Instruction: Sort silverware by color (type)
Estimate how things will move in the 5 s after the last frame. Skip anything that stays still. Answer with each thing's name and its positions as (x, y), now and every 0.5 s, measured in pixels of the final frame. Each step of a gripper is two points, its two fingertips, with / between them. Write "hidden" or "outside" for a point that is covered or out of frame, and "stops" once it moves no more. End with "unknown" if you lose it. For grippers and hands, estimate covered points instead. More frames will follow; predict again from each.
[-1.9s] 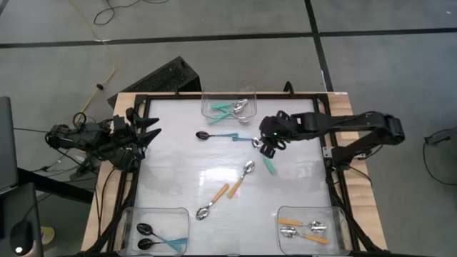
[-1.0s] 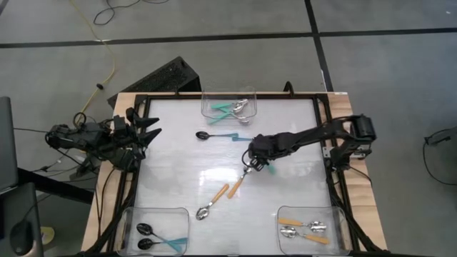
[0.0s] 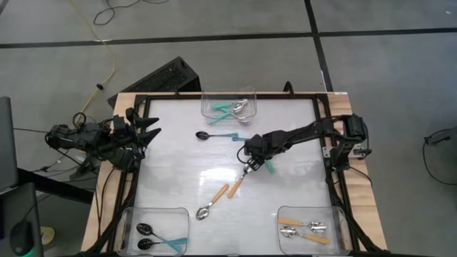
green-handled silver spoon: (264, 156) (264, 156) (268, 157) (260, 156) (248, 155) (236, 155) (226, 155) (217, 153) (210, 143) (210, 129) (215, 114)
robot's right gripper: (260, 160)/(266, 155) (263, 157)/(265, 155) (265, 156)/(266, 155) (258, 154)/(260, 153) (242, 155)/(243, 154) (233, 156)/(234, 154) (221, 156)/(222, 154) (214, 155)/(214, 153) (207, 144)/(207, 142) (205, 126)/(205, 123) (209, 109)/(210, 107)

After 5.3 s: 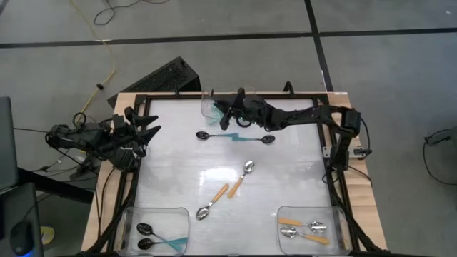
green-handled silver spoon: (217, 105) (223, 101) (224, 101) (225, 101) (225, 102) (226, 103) (227, 105) (227, 105) (226, 104) (228, 107) (230, 110)
robot's right gripper: (213, 103)/(214, 102) (218, 101)/(219, 99) (218, 97)/(220, 95) (220, 99)/(221, 98) (220, 101)/(221, 99) (221, 102)/(222, 100) (222, 101)/(223, 100) (219, 107)/(220, 105) (219, 102)/(220, 100) (224, 104)/(225, 102) (228, 108)/(229, 106)

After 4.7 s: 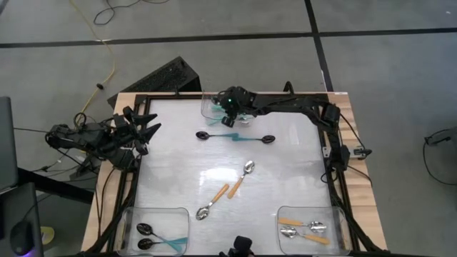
robot's right gripper: (226, 107)/(226, 105) (229, 110)/(230, 108) (230, 110)/(231, 108) (229, 110)/(231, 107) (226, 110)/(230, 103) (219, 103)/(222, 96) (231, 94)/(234, 86) (276, 103)/(280, 95) (276, 119)/(279, 113) (270, 123)/(273, 116) (276, 116)/(280, 110)

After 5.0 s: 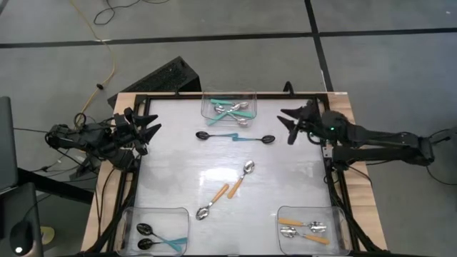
robot's left gripper: (158, 116)/(161, 124) (158, 116)/(162, 124) (158, 116)/(162, 124) (158, 117)/(162, 124) (159, 117)/(162, 125) (159, 117)/(162, 125) (161, 119)/(164, 127) (163, 123)/(165, 132) (167, 127)/(169, 136) stops
robot's right gripper: (276, 116)/(280, 110) (285, 119)/(288, 113) (288, 121)/(291, 115) (289, 120)/(292, 113) (285, 129)/(287, 122) (277, 141)/(278, 135) (266, 144)/(268, 137) (258, 142)/(261, 133) (246, 141)/(249, 131) (242, 144)/(246, 133) (250, 140)/(255, 129)

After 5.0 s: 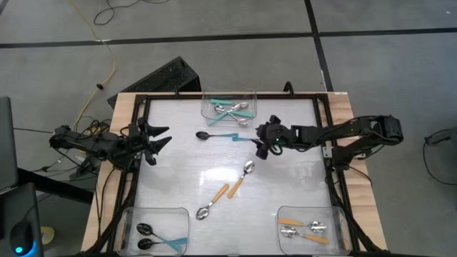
robot's right gripper: (250, 140)/(255, 129) (253, 142)/(258, 130) (252, 144)/(256, 132) (237, 172)/(236, 158) (232, 185)/(228, 171) (237, 187)/(231, 174) (240, 187)/(232, 176) stops

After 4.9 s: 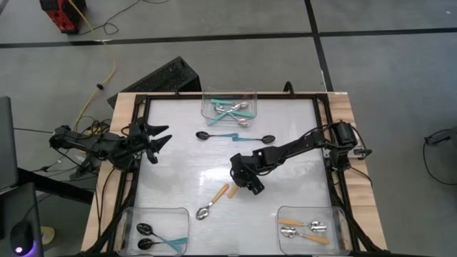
orange-handled silver spoon: (241, 179) (241, 179) (241, 179) (239, 178) (241, 177) (245, 172) (255, 174) (275, 189) (294, 203) (310, 214) (311, 220)
robot's right gripper: (241, 187)/(234, 176) (241, 186)/(234, 175) (242, 183)/(239, 175) (241, 180)/(240, 177) (241, 179)/(241, 177) (242, 171)/(241, 169) (255, 175)/(255, 173) (280, 191)/(280, 188) (300, 213)/(301, 211) (316, 220)/(318, 219) (314, 227)/(315, 225)

